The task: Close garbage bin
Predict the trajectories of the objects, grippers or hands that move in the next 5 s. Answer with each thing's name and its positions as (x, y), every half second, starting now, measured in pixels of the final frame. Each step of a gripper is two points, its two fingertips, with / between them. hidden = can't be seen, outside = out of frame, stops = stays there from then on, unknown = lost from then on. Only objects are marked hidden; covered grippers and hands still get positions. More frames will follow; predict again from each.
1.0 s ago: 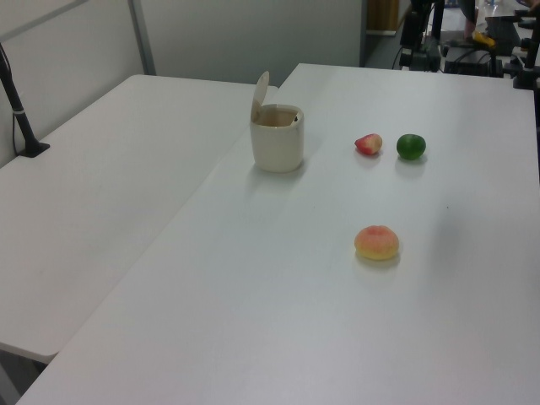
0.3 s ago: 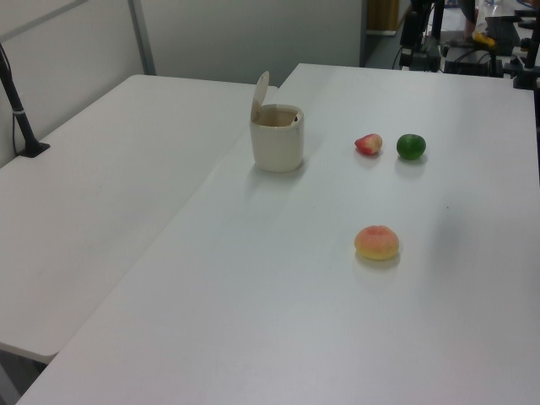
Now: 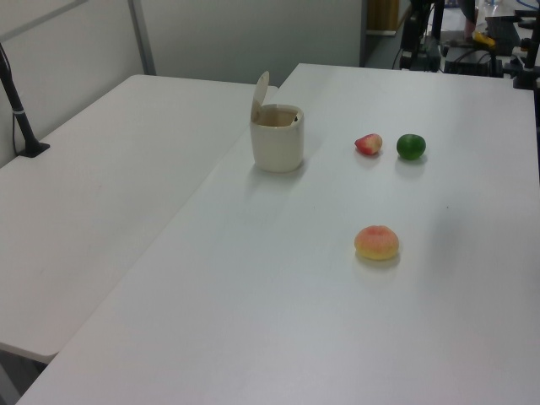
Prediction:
gripper: (411, 58)/(405, 68) (397, 66)/(396, 68) (385, 61)/(385, 61) (345, 52)/(344, 52) (308, 40)/(308, 40) (289, 44)/(289, 44) (271, 53)/(271, 53) (261, 64)/(261, 64) (257, 64)/(257, 64) (259, 75)/(259, 75) (264, 88)/(263, 88)

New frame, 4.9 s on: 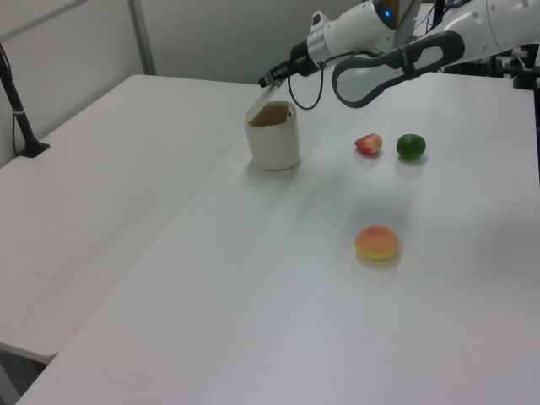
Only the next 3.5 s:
gripper: (262, 84)/(262, 85) (270, 100)/(270, 100) (277, 107)/(277, 107) (280, 110)/(280, 110) (281, 109)/(281, 109) (302, 91)/(298, 93) (372, 62)/(356, 73) (420, 50)/(408, 64)

